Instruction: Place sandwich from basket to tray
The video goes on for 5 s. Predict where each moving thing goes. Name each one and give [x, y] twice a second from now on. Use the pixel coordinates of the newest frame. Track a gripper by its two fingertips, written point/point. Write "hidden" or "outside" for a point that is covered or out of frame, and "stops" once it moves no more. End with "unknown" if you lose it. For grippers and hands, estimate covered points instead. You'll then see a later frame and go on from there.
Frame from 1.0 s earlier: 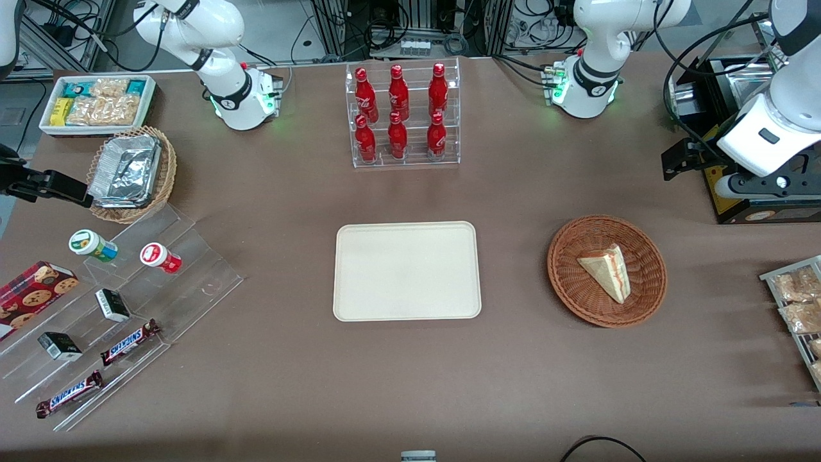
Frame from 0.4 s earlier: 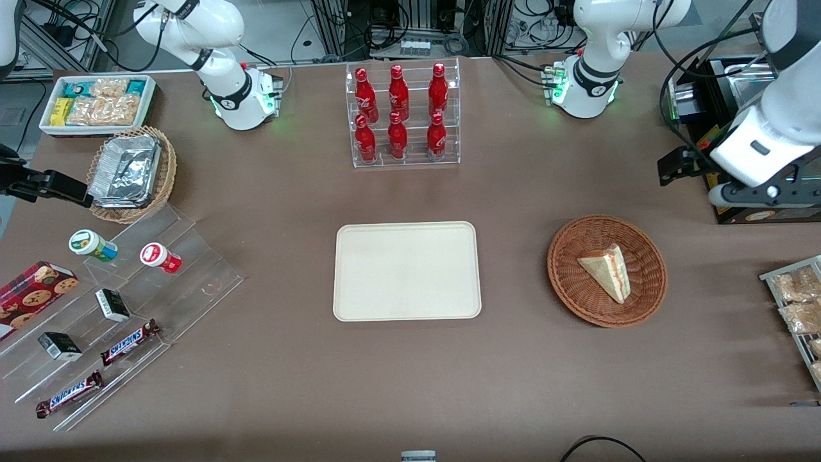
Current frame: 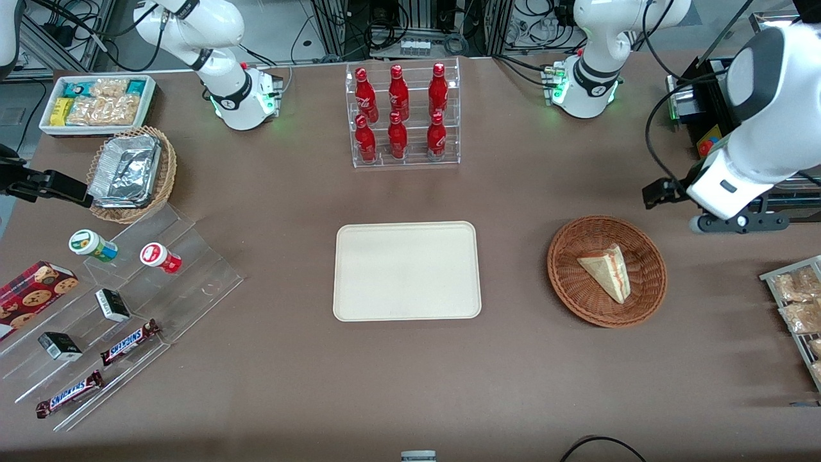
triangular sandwich: [608, 271] [608, 271] [608, 271] [608, 271] [608, 271] [608, 271] [609, 271] [592, 270] [547, 270] [491, 267] [446, 268]
gripper: [649, 205]/[696, 203] [633, 228]/[674, 217] [619, 240]/[654, 226] [605, 252]/[636, 236] [600, 261]/[631, 245] [600, 266]/[622, 253] [606, 263]/[614, 257] [608, 262]/[613, 259] [554, 258]/[560, 257] [492, 242]/[498, 241] [441, 243]/[447, 243]

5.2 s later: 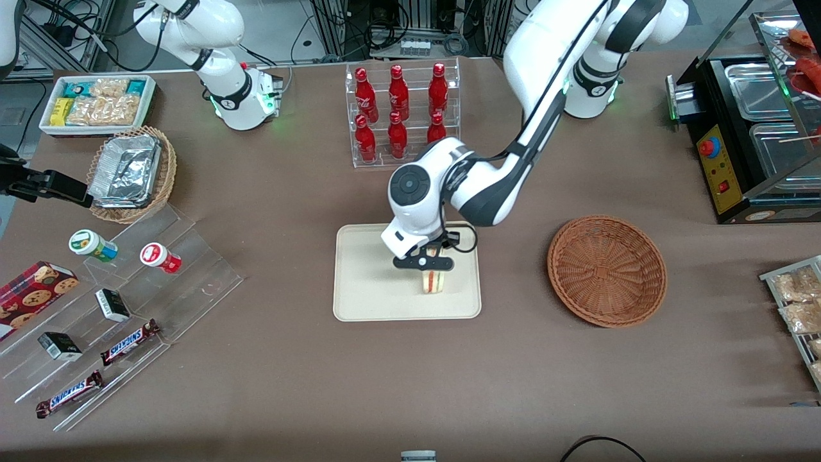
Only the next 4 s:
gripper: [433, 249]/[438, 249] [428, 261]/[434, 262] [419, 263]/[437, 264] [411, 264]/[445, 265] [412, 265]/[448, 266] [439, 279]/[480, 276] [510, 291]/[555, 287] [584, 279]/[632, 276] [638, 225]/[690, 221]

